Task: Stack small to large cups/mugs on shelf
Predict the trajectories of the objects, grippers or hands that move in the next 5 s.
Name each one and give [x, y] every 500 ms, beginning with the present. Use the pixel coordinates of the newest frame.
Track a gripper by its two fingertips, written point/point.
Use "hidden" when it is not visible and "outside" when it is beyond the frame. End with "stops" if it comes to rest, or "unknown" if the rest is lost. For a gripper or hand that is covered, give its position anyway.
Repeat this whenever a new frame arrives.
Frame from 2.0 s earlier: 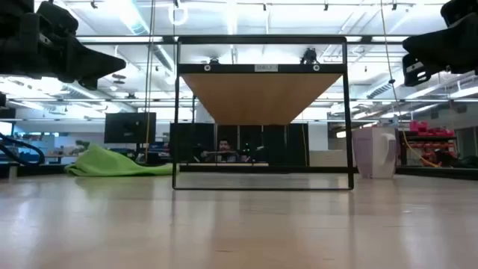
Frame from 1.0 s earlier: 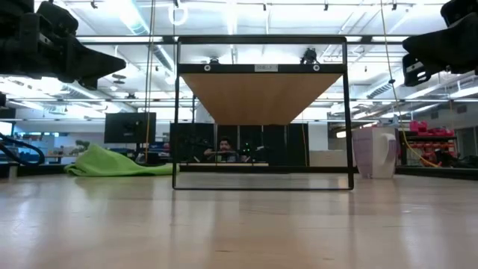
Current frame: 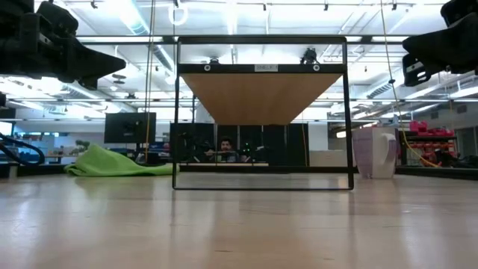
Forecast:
robot's left gripper: [124, 68]/[124, 67] [125, 57]/[125, 56] [121, 17]/[120, 13] [117, 5]/[116, 3] outside [90, 3]/[90, 2] outside outside outside outside outside
robot's right gripper: [405, 45]/[403, 46] [405, 45]/[403, 46] [404, 34]/[402, 35] outside outside outside outside outside outside outside outside

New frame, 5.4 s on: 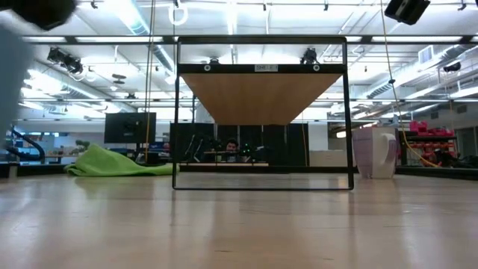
light blue cup: [3, 86] [90, 83] [178, 80] [210, 72] [164, 84] [148, 105] [144, 110] stops
robot's left gripper: outside [121, 42]/[121, 41] [198, 67]/[199, 67] [183, 69]/[184, 68] [139, 74]/[140, 73] [124, 85]/[125, 83] [127, 86]/[130, 83] [132, 53]/[140, 42] [112, 1]/outside outside outside

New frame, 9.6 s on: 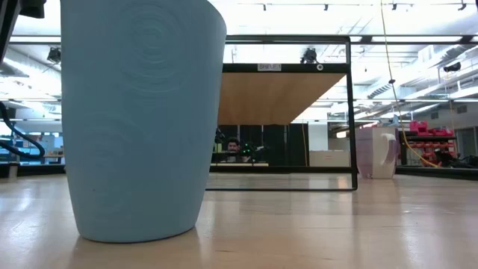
red mug: hidden hidden hidden [477, 136] [467, 85] [451, 0] [354, 16] [288, 18] [269, 35] [259, 49] [261, 59]
robot's left gripper: outside outside outside outside outside outside outside [1, 79]/[1, 79] outside outside [5, 81]/[5, 81]
robot's right gripper: outside outside outside outside outside outside [370, 20]/[370, 21] [294, 18]/[294, 18] [285, 34]/[285, 35] [276, 49]/[277, 49] [277, 59]/[277, 60]

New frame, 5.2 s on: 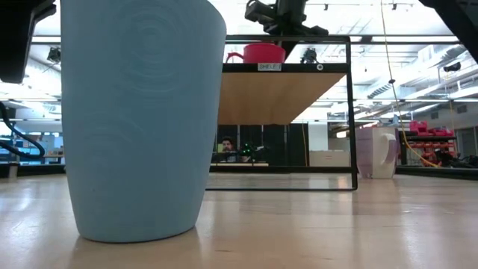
red mug: [261, 63] [262, 62] [261, 49] [260, 34] [266, 38] [270, 40] stops
robot's left gripper: [10, 81]/[9, 81] [27, 84]/[26, 84] [28, 84]/[28, 84] [29, 84]/[28, 84] [37, 84]/[37, 84] [43, 85]/[42, 85] [48, 86]/[47, 86] [51, 86]/[49, 87] [48, 84]/[46, 84] [124, 46]/[129, 31] [137, 49]/[148, 30]
robot's right gripper: [282, 64]/[282, 64] [283, 64]/[283, 65] [282, 51]/[282, 51] [285, 33]/[286, 33] [299, 40]/[300, 40] [297, 40]/[300, 41] [295, 40]/[301, 43] [297, 28]/[303, 31] outside outside outside

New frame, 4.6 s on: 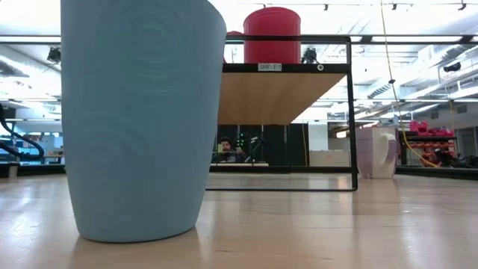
light blue cup: [142, 111] [143, 111] [145, 111] [144, 110] [144, 104] [151, 83] [163, 49] [175, 14] [193, 14] [213, 36] [227, 48]
robot's left gripper: [140, 46]/[147, 28] [138, 42]/[149, 22] [128, 68]/[139, 51] [120, 93]/[131, 80] [119, 95]/[120, 95] [111, 93]/[112, 92] [33, 20]/[33, 19] outside [165, 2]/[165, 2] [194, 43]/[194, 43] [215, 51]/[216, 51]
robot's right gripper: outside outside outside outside outside outside outside outside outside outside [453, 18]/[457, 22]

